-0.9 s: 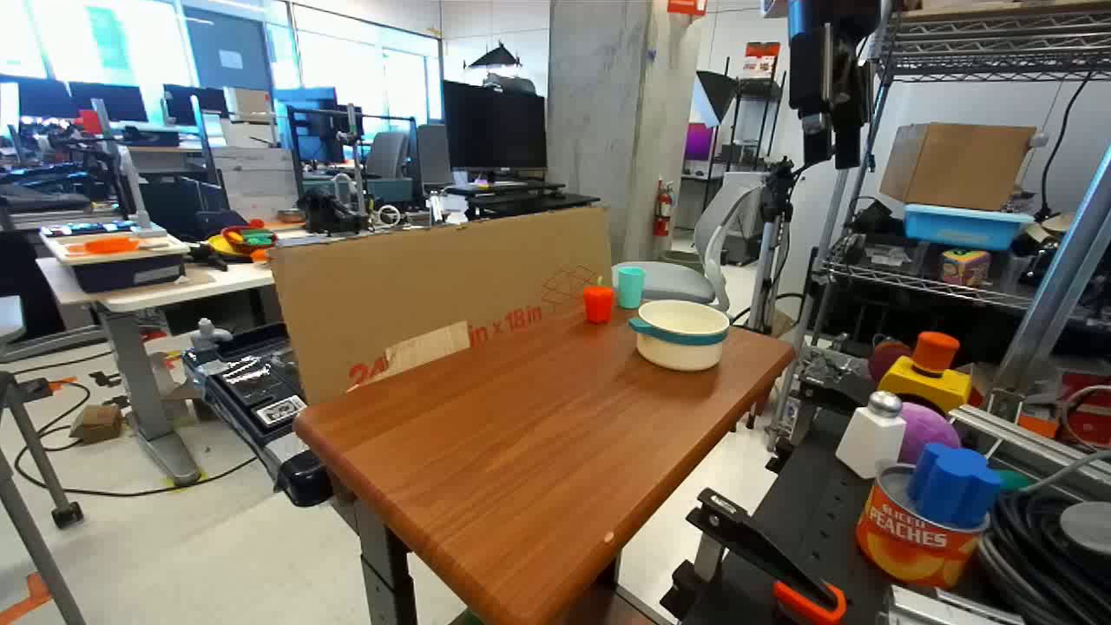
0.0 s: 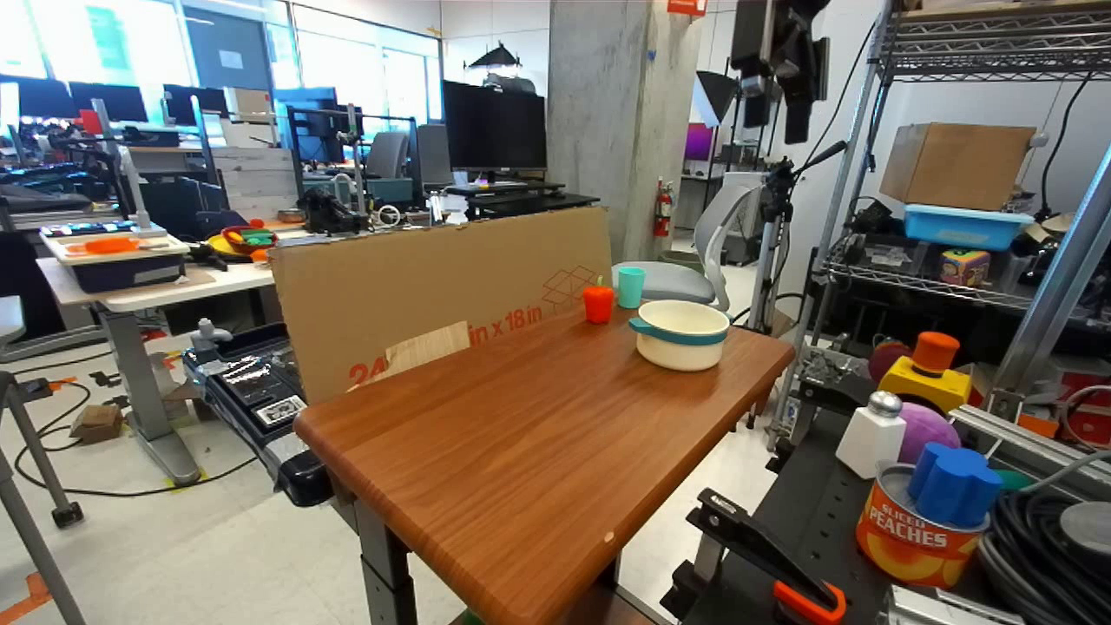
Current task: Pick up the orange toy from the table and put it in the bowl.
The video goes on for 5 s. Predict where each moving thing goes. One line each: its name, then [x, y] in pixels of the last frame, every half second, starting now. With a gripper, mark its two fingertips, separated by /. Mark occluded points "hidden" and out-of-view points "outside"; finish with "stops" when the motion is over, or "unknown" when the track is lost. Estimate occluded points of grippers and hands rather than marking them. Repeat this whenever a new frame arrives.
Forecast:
orange toy bell pepper: [597, 304] [597, 304] [597, 304] [597, 304] [597, 304] [599, 304] [602, 304] [594, 297] [608, 264] [665, 271] [693, 298]
gripper: [798, 144]/[761, 130] [710, 106]/[662, 92] [670, 131]/[621, 124] [654, 187]/[607, 190] [639, 234]/[593, 242] [630, 271]/[585, 283] [631, 298]/[592, 311] [608, 306]/[586, 313] [615, 269]/[591, 276] [689, 279]/[665, 287] [707, 309]/[685, 318]

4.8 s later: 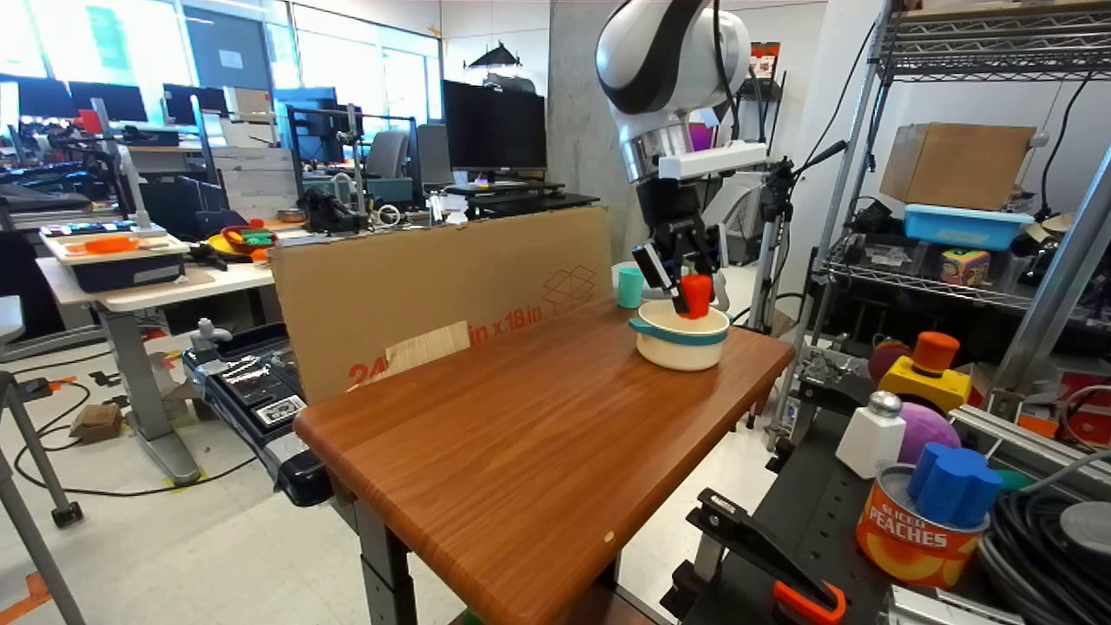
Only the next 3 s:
orange toy bell pepper: [694, 295] [691, 303] [689, 309] [686, 319] [683, 328] stops
gripper: [709, 303]/[686, 313] [703, 310]/[682, 320] [700, 316]/[680, 326] [699, 330]/[680, 341] [701, 324]/[668, 342] [712, 310]/[676, 334] [738, 285]/[713, 307]

